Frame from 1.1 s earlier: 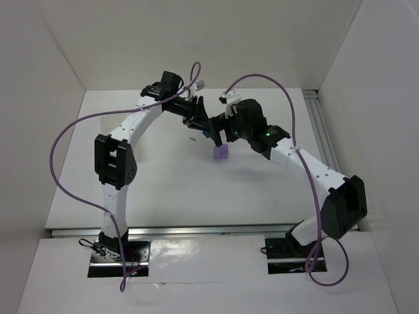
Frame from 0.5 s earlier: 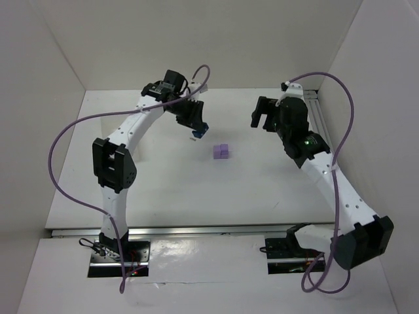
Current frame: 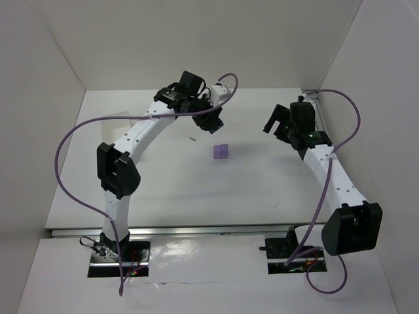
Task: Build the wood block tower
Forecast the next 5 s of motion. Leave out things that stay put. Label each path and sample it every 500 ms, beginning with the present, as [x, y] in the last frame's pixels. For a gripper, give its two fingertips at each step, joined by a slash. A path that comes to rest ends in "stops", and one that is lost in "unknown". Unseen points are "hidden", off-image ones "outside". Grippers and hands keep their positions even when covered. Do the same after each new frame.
dark blue notched block: [216, 126] [217, 133] [219, 136] [221, 138] [221, 139] [221, 143] stops
robot's left gripper: [213, 123]/[217, 129] [215, 130]/[217, 138] [224, 129]/[225, 137] [223, 135]/[224, 142] [223, 136]/[223, 144] [221, 141]/[222, 148] stops
robot's right gripper: [267, 127]/[286, 136] [267, 132]/[286, 142] [265, 137]/[284, 147] [265, 139]/[284, 149] stops

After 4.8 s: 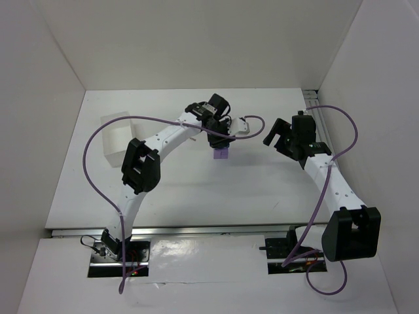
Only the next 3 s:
robot's left gripper: [221, 141]/[222, 148] [220, 143]/[221, 150] [220, 142]/[221, 150] [221, 140]/[222, 151] [220, 134]/[223, 153] [213, 117]/[221, 137] [180, 116]/[198, 127]

